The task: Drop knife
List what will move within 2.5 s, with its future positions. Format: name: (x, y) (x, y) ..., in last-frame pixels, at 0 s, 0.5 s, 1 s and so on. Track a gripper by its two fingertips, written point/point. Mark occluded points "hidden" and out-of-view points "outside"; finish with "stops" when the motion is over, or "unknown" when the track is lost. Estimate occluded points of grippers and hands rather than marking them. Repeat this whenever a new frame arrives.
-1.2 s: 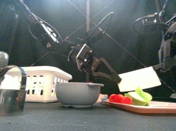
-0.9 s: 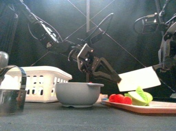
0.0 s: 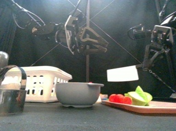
white-bladed cleaver knife: (124, 73) (128, 82) (129, 86) (128, 88) hidden hidden
left gripper: (108, 44)/(106, 50) (97, 36)/(97, 43) (96, 34)/(96, 42) (96, 36)/(96, 44) stops
right gripper: (144, 69)/(146, 70) (143, 78)/(145, 80) (143, 84)/(145, 85) (142, 86)/(145, 88) (139, 86)/(146, 90) (134, 80)/(139, 85)

